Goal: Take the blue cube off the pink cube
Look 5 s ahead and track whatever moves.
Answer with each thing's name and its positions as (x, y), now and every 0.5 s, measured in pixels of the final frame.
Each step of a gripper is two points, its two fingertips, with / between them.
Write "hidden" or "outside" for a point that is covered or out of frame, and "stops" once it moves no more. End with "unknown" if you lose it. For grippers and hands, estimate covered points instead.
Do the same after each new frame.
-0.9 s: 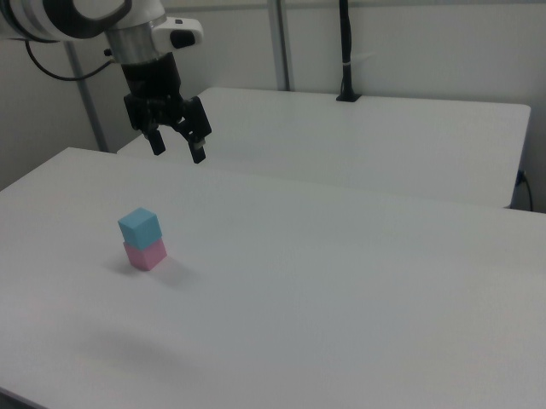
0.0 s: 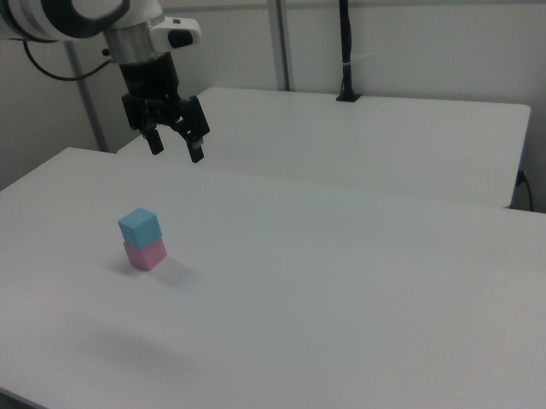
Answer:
blue cube: (140, 228) (140, 228) (140, 228) (140, 228) (140, 228) (140, 228) (140, 228) (140, 226) (137, 233) (134, 243) (147, 263)
gripper: (198, 160)/(162, 153) (198, 160)/(162, 153) (188, 171)/(144, 171) (155, 193)/(119, 183) (147, 211)/(118, 198) (148, 221)/(121, 209) (152, 225)/(127, 213) (147, 224)/(133, 218) (141, 213)/(126, 208) (143, 221)/(123, 217) (163, 277)/(142, 273)

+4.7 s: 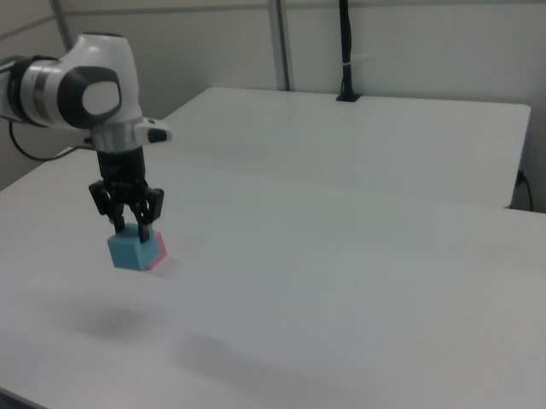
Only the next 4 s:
blue cube: (133, 247) (156, 274) (179, 300) (189, 313) stops
gripper: (145, 242)/(124, 238) (179, 288)/(158, 284) (205, 304)/(180, 299) (215, 290)/(177, 282) (185, 218)/(149, 208) (163, 167)/(128, 158) (180, 165)/(139, 162) stops

